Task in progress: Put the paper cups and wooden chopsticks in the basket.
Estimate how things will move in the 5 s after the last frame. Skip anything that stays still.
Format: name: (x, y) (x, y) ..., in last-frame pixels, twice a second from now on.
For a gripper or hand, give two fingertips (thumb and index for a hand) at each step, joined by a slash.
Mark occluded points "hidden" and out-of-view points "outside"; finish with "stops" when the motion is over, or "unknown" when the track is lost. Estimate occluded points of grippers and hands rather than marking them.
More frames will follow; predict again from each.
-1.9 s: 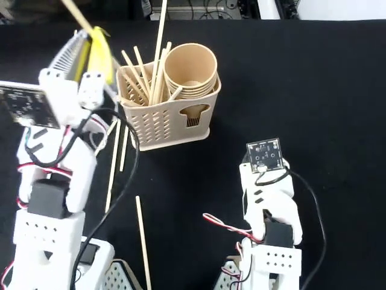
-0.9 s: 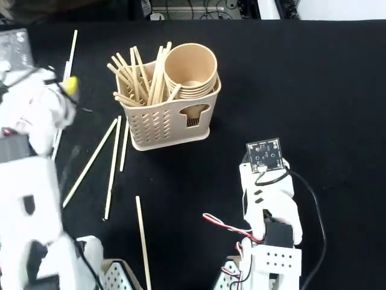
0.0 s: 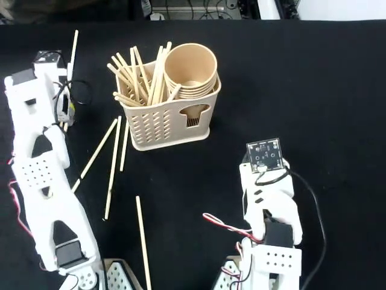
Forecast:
wooden chopstick: (72, 67) (84, 67) (84, 67) (84, 67) (133, 65) stops
wooden chopstick: (64, 105) (63, 109) (62, 109) (60, 111) (69, 118) (70, 118) (70, 118) (66, 126) hidden (72, 57) (93, 63)
wooden chopstick: (53, 169) (49, 173) (49, 173) (46, 176) (42, 183) (40, 184) (40, 184) (47, 190) stops
left gripper: (59, 118)/(72, 116) (52, 114)/(59, 112) (48, 106)/(62, 103) (53, 145)/(68, 145) (57, 146)/(64, 145) (31, 130)/(43, 128) (65, 130)/(82, 132) (58, 121)/(64, 121) (48, 97)/(55, 95) (77, 81)/(85, 78) (104, 80)/(113, 79)

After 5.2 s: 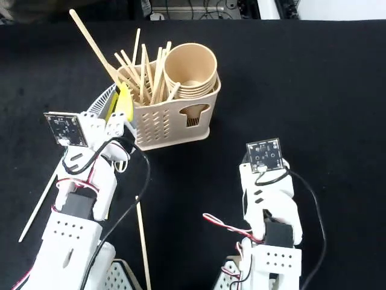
wooden chopstick: (107, 66) (133, 95) stops
wooden chopstick: (47, 190) (47, 190) (47, 190) (47, 189) (47, 187) hidden (49, 49) (96, 74) (134, 95) (135, 102) (136, 107)
left gripper: (115, 84)/(124, 83) (107, 89)/(135, 86) (69, 141)/(89, 141) (47, 171)/(61, 172) (51, 164)/(58, 163) (46, 119)/(55, 117) (34, 37)/(47, 31) (80, 53)/(103, 45) (114, 72)/(144, 64) (102, 108)/(124, 105) (92, 137)/(106, 138)

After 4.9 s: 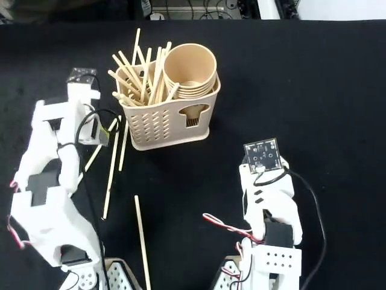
wooden chopstick: (89, 164) (78, 162) hidden (68, 77) (133, 54) (147, 81) (155, 97) stops
wooden chopstick: (112, 167) (112, 167) (112, 167) (112, 167) (112, 167) (112, 167) (112, 167) (112, 167) (89, 151) (84, 119) (105, 62)
left gripper: (93, 137)/(109, 138) (88, 135)/(95, 135) (74, 106)/(81, 106) (54, 70)/(66, 68) (127, 48)/(137, 48) (125, 68)/(151, 72) (117, 103)/(148, 107) (102, 159)/(118, 159) (83, 149)/(94, 149) (81, 121)/(89, 119) (102, 63)/(112, 62)
right gripper: (246, 156)/(252, 153) (246, 156)/(252, 153) (246, 156)/(252, 153) (246, 156)/(252, 153) (246, 156)/(252, 153) (243, 157)/(249, 155) (235, 162)/(241, 159) (218, 172)/(224, 168) stops

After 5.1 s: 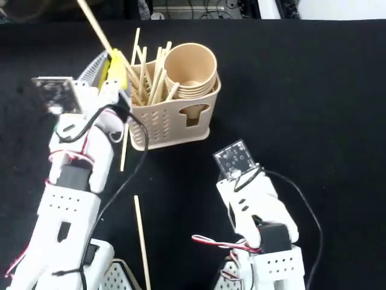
wooden chopstick: (133, 65) (133, 65) (133, 65) (105, 60) (76, 54) (72, 53) stops
wooden chopstick: (110, 51) (132, 74) (154, 97) (158, 101) stops
wooden chopstick: (127, 127) (127, 127) (127, 127) (116, 126) (98, 116) (60, 76) (54, 85) (149, 185) (184, 209) (188, 210) (183, 208)
left gripper: (107, 51)/(116, 50) (103, 89)/(117, 88) (100, 127)/(118, 126) (102, 138)/(115, 138) (97, 140)/(105, 139) (68, 118)/(79, 116) (59, 79)/(75, 76) (114, 86)/(141, 84) (51, 95)/(82, 82) (41, 131)/(67, 121) (48, 158)/(69, 151)
right gripper: (220, 173)/(225, 169) (220, 173)/(225, 169) (220, 173)/(225, 169) (220, 173)/(225, 169) (220, 173)/(225, 169) (220, 173)/(225, 169) (220, 173)/(225, 169) (220, 173)/(225, 169) (220, 173)/(225, 169) (191, 187)/(199, 176) (165, 197)/(175, 182)

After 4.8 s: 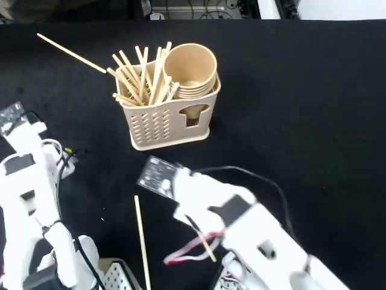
wooden chopstick: (188, 210) (177, 204) (166, 197) (137, 151) (136, 93) (144, 76) (136, 100) (140, 108) stops
left gripper: (47, 157)/(70, 150) (49, 160)/(68, 151) (51, 163)/(65, 152) stops
right gripper: (169, 198)/(179, 181) (160, 195)/(168, 183) (150, 193)/(156, 185) (129, 155)/(135, 148) (132, 96)/(141, 91) (140, 70)/(159, 58) (127, 97)/(154, 77) (131, 173)/(147, 155) (132, 207)/(147, 196) (132, 215)/(144, 210) (130, 223)/(143, 217)

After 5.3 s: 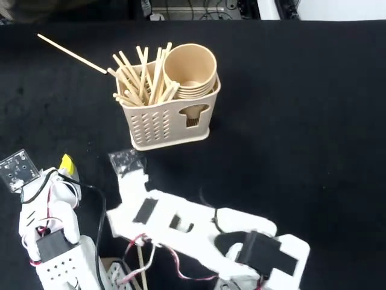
wooden chopstick: (72, 53) (72, 53) (72, 53) (72, 53) (72, 53) (72, 53) (72, 53) (72, 53) (72, 53) (75, 53) (80, 53)
wooden chopstick: (139, 248) (144, 240) (128, 198) (135, 109) (153, 69) (159, 97) (154, 103) stops
left gripper: (52, 165)/(65, 154) (52, 165)/(65, 154) (52, 165)/(65, 155) (52, 165)/(65, 155) (49, 164)/(67, 152) (34, 137)/(60, 127) (32, 81)/(56, 75) (66, 62)/(85, 51) (81, 66)/(98, 56) (89, 71)/(100, 64) (89, 71)/(96, 66)
right gripper: (128, 228)/(144, 222) (132, 216)/(142, 212) (111, 167)/(120, 162) (124, 82)/(135, 77) (139, 38)/(166, 32) (158, 47)/(190, 39) (214, 68)/(221, 64) (219, 130)/(226, 126) (214, 147)/(220, 143) (212, 150)/(217, 147) (212, 151)/(217, 148)
hand on the left: outside outside outside outside outside outside outside (51, 262)/(10, 229) (64, 268)/(37, 244) (75, 272)/(57, 256) outside

